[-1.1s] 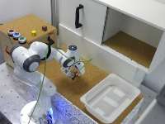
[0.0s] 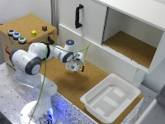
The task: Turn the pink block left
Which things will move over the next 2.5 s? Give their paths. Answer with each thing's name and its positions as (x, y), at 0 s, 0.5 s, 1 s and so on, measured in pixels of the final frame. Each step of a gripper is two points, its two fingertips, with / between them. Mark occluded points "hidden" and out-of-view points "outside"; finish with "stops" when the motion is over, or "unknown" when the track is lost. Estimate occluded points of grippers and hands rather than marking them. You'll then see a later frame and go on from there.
pinkish-red block: hidden (75, 68) (75, 70) (76, 71) (76, 72) (77, 72)
gripper: (77, 65)/(73, 64) (77, 65)/(73, 65) (77, 67)/(74, 68) (77, 67)/(75, 69) (78, 68)/(76, 69) (81, 65)/(75, 69)

